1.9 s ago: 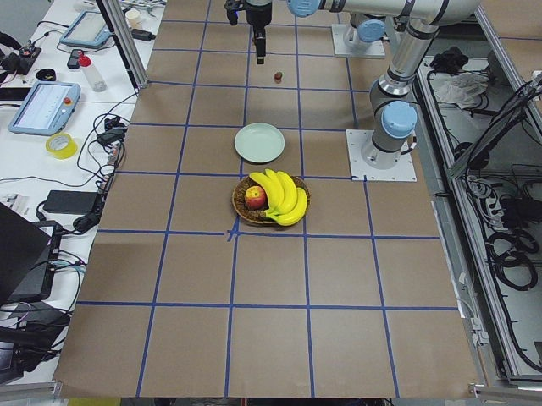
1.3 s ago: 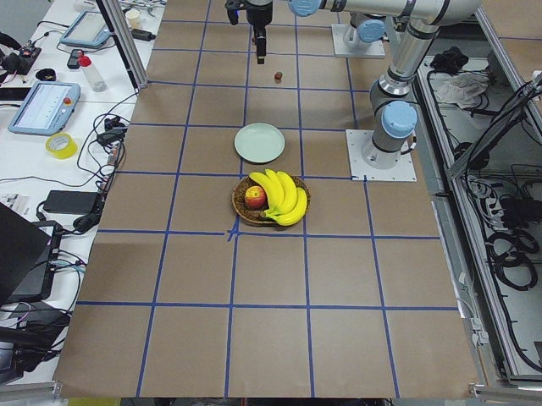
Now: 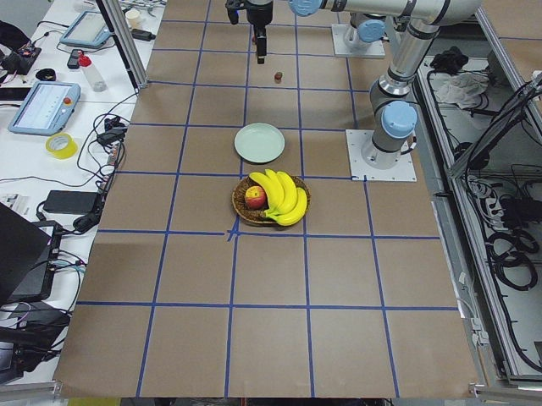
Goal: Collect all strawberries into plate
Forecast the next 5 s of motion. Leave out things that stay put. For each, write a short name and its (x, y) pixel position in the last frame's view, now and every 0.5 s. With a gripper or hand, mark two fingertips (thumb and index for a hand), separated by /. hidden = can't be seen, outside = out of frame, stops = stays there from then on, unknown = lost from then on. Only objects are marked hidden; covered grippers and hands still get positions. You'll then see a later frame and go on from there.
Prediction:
robot's right gripper: outside outside (265, 1)/outside (258, 20)/(261, 9) (259, 38)/(264, 27) (259, 46)/(263, 35) (256, 53)/(261, 42) (257, 57)/(262, 46) (258, 58)/(262, 48) (259, 58)/(262, 50) (259, 57)/(261, 53)

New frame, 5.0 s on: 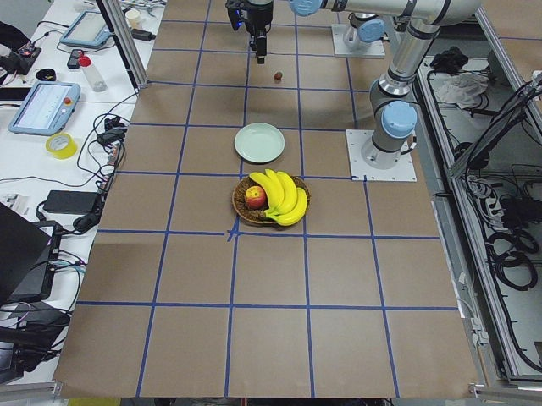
red strawberry: hidden hidden hidden hidden (266, 84) (271, 88) (277, 94) (281, 98) stops
robot's right gripper: (259, 57)/(261, 53) (256, 53)/(258, 49) (258, 55)/(259, 52) (261, 70)/(263, 67) (265, 88)/(268, 85) (270, 97)/(272, 94) (269, 98)/(272, 93) (265, 93)/(272, 84) (265, 80)/(271, 68) (272, 76)/(277, 62) (277, 78)/(282, 64)

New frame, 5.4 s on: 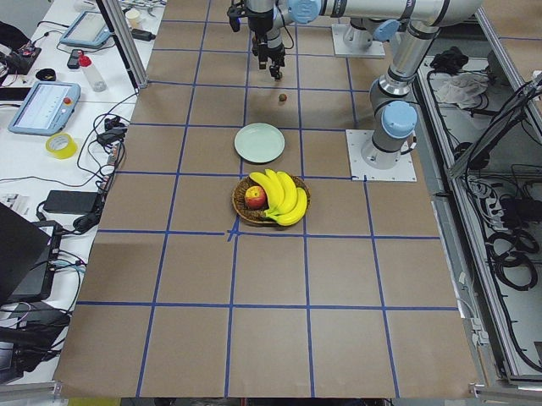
red strawberry: (278, 76) hidden hidden hidden hidden hidden (275, 95) stops
robot's left gripper: (263, 70)/(260, 53) (264, 75)/(261, 58) (269, 95)/(265, 78) (273, 104)/(269, 86) (273, 106)/(269, 89) (273, 105)/(269, 88) (272, 97)/(267, 80) (276, 98)/(270, 82) (283, 99)/(277, 85) (286, 102)/(282, 88) (288, 103)/(287, 91)
robot's right gripper: (279, 80)/(283, 68) (280, 79)/(282, 74) (272, 78)/(275, 74) (270, 86)/(272, 82) (269, 92)/(271, 89) (263, 90)/(270, 82) (257, 71)/(263, 59) (255, 39)/(261, 27) (254, 35)/(258, 24) (250, 40)/(255, 29) (254, 45)/(258, 34)

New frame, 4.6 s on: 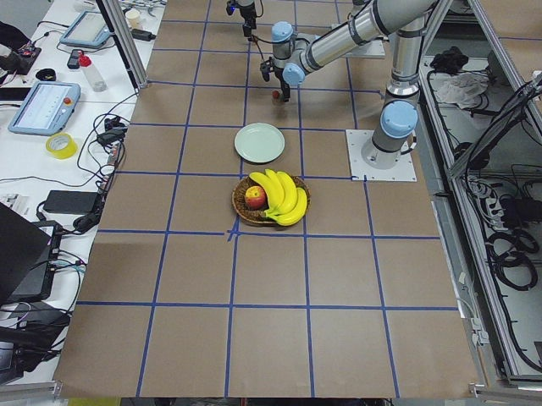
red strawberry: (284, 97) (283, 98) (283, 98) (279, 99) (271, 102) (263, 105) (259, 122) (255, 135) (251, 141) (248, 147) (245, 151)
robot's left gripper: (286, 102)/(283, 88) (288, 103)/(287, 92) (285, 102)/(285, 93) (283, 102)/(283, 97) (278, 101)/(278, 96) (263, 111)/(262, 105) (256, 134)/(255, 128) (261, 139)/(260, 132) (260, 142)/(258, 125) (259, 142)/(257, 124) (257, 128)/(255, 110)
robot's right gripper: (251, 41)/(255, 30) (255, 45)/(258, 34) (256, 45)/(259, 37) (255, 42)/(257, 38) (252, 37)/(254, 33) (253, 50)/(255, 47) (260, 70)/(262, 67) (264, 89)/(267, 86) (265, 97)/(268, 94) (263, 98)/(269, 92) (256, 83)/(262, 74)

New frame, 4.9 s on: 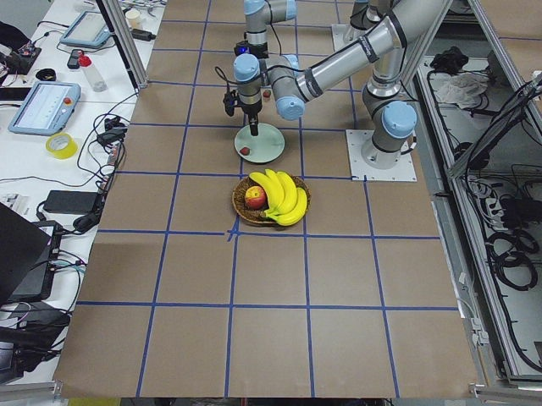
red strawberry: hidden hidden hidden (281, 106) (281, 106) (272, 114) (261, 123) (251, 131) (246, 135) stops
robot's left gripper: (256, 134)/(254, 115) (266, 110)/(263, 93) (280, 104)/(277, 89) (284, 112)/(281, 98) (284, 113)/(281, 103) (278, 108)/(276, 103) (256, 115)/(256, 110) (259, 138)/(258, 132) (260, 135)/(257, 119) (260, 106)/(254, 90) (265, 99)/(261, 84)
robot's right gripper: (258, 89)/(265, 82) (249, 58)/(255, 48) (251, 26)/(255, 16) (259, 9)/outside outside outside outside outside stops

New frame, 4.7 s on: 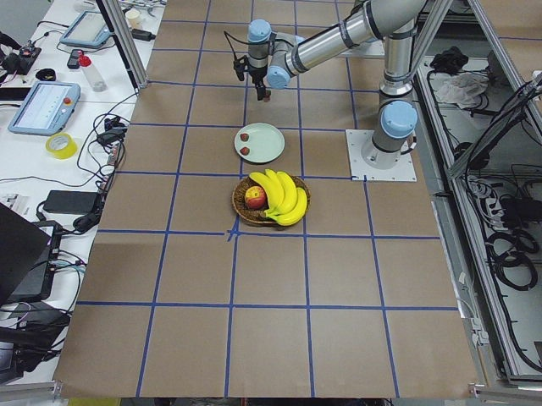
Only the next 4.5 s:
red strawberry: (267, 94) (266, 94) (265, 93) (264, 110) (264, 131) (258, 146) (254, 151) stops
human hand: outside outside (75, 5)/(82, 9) (62, 9)/(69, 12) (45, 13)/(53, 15) (42, 17)/(49, 16) (53, 15)/(60, 14) (71, 7)/(78, 10) (65, 8)/(73, 10) (54, 12)/(61, 11)
robot's left gripper: (260, 100)/(255, 84) (268, 102)/(264, 88) (265, 98)/(263, 93) (256, 114)/(254, 109) (261, 138)/(260, 132) (258, 139)/(255, 124) (254, 104)/(252, 86) (259, 67)/(258, 50) (257, 52)/(259, 36) (252, 52)/(254, 35)

